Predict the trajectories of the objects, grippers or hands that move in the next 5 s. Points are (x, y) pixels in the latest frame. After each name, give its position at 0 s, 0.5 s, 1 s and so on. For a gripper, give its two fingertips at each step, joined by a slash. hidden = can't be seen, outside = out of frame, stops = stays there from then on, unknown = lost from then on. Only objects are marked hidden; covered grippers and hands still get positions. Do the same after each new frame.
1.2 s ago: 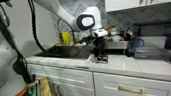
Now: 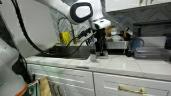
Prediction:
shiny metal cup: (102, 55) (102, 55) (102, 55) (102, 55) (102, 56) (102, 57) (102, 57) (102, 56) (104, 56) (106, 56) (109, 56)
gripper: (102, 55)/(105, 49) (104, 55)/(108, 47) (105, 59)/(111, 52) (104, 59)/(110, 54) (105, 60)/(111, 56) (102, 61)/(108, 57) (101, 61)/(105, 59) (103, 60)/(104, 60) (104, 57)/(105, 57) (104, 53)/(104, 53) (110, 55)/(111, 55)

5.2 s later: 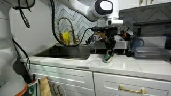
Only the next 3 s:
gripper: (111, 55)/(111, 55) (108, 56)/(108, 55) (108, 56)/(109, 55) (106, 54)/(110, 51) (101, 46)/(105, 44) (95, 38)/(96, 38) (93, 30)/(93, 32)

